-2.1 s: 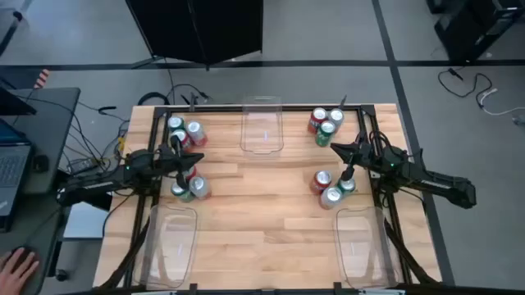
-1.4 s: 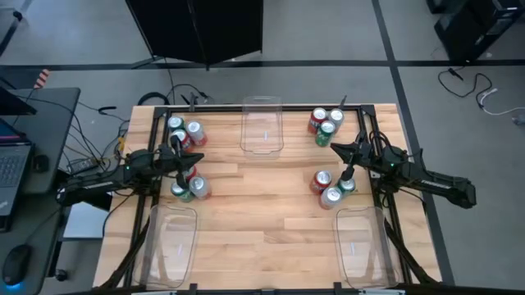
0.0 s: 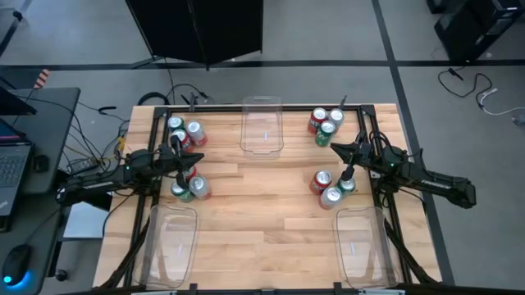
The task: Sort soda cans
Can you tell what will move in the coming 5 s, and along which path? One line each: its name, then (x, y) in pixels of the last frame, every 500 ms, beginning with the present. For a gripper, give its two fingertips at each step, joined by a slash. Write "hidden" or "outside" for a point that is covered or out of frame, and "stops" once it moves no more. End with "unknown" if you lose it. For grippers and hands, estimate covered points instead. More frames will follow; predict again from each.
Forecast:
green soda can: (325, 134) (325, 134) (325, 134) (325, 134) (325, 134) (325, 134) (325, 134) (324, 134) (317, 134) (306, 137) (303, 135)
robot's right gripper: (330, 146)/(331, 145) (330, 146)/(331, 145) (330, 146)/(331, 145) (334, 140)/(335, 139) (335, 135)/(336, 132) (319, 134)/(326, 126) (319, 126)/(332, 118) (320, 133)/(334, 125) (313, 147)/(326, 138) (303, 151)/(314, 139) (300, 135)/(311, 122)

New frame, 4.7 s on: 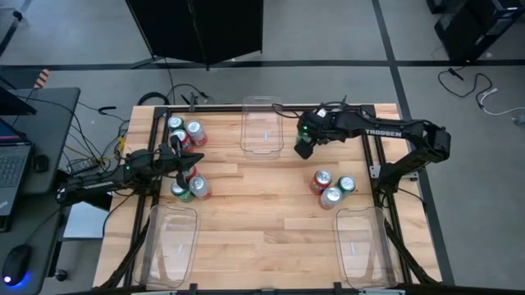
green soda can: (303, 136) (304, 134) (302, 135) (304, 137) (304, 137) (304, 136) (294, 126) (281, 115) (272, 107) stops
robot's right gripper: (301, 144)/(313, 132) (302, 132)/(313, 119) (300, 137)/(310, 123) (296, 132)/(306, 118) (303, 141)/(312, 127) (304, 141)/(310, 131) (294, 128)/(302, 118) (275, 109)/(282, 97) (273, 109)/(280, 99) (272, 112)/(279, 102) (271, 113)/(279, 102)

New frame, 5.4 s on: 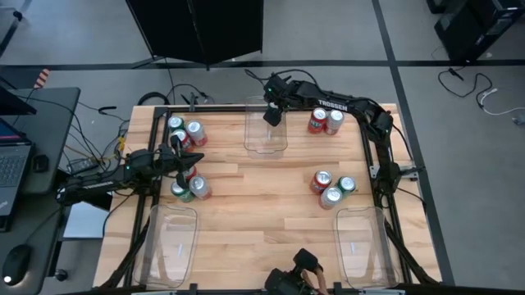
green soda can: (344, 187) (344, 187) (344, 187) hidden hidden hidden hidden hidden (308, 134) (289, 125) (274, 119)
robot's right gripper: (272, 113)/(283, 100) (277, 117)/(287, 100) (309, 154)/(315, 143) (337, 175)/(338, 173) (347, 194)/(355, 181) (347, 192)/(355, 174) (347, 192)/(353, 179) (344, 173)/(352, 161) (311, 139)/(318, 127) (283, 126)/(288, 114) (282, 129)/(287, 118)

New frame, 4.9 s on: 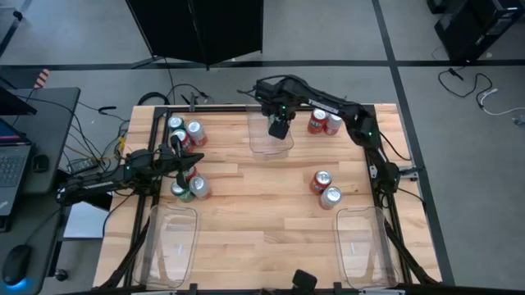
robot's right gripper: (282, 129)/(287, 118) (282, 128)/(287, 117) (282, 128)/(289, 113) (279, 134)/(283, 122) (280, 155)/(280, 154) (265, 148)/(265, 148) (272, 143)/(272, 143) (294, 157)/(294, 157) (321, 182)/(323, 180) (329, 196)/(339, 184) (327, 205)/(338, 190)

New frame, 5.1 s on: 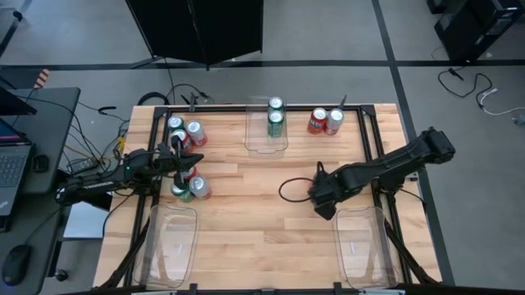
silver soda can: hidden hidden (328, 220) (367, 242) hidden (373, 247) hidden (374, 247) stops
robot's right gripper: (327, 205)/(338, 191) (321, 204)/(329, 191) (356, 233)/(363, 218) (371, 247)/(377, 232) (377, 253)/(382, 237) (381, 256)/(386, 241) (390, 258)/(400, 240) (387, 259)/(397, 241) (353, 210)/(361, 199) (343, 147)/(343, 147) (330, 126)/(341, 120)

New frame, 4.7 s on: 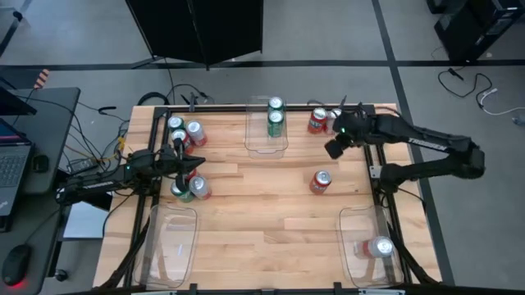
silver soda can: (374, 247) (374, 247) (374, 247) (374, 247) (374, 247) (374, 247) (374, 254) (373, 251) (367, 234) (361, 219) (359, 216)
silver soda can: (334, 121) (334, 121) (333, 121) (338, 123) (341, 146) (341, 193) (356, 208) (357, 216) (350, 206) hidden hidden
clear plastic container: (369, 247) (369, 247) (369, 247) (369, 247) (369, 247) (369, 247) (368, 252) (368, 248) (361, 229) (354, 214) (353, 211)
robot's right gripper: (335, 140)/(338, 137) (329, 124)/(344, 116) (326, 122)/(341, 114) (332, 121)/(343, 115) (338, 141)/(349, 133) (340, 190)/(347, 178) (353, 207)/(362, 195) (355, 216)/(364, 203) (345, 196)/(355, 184) (340, 184)/(351, 173) (354, 189)/(368, 183)

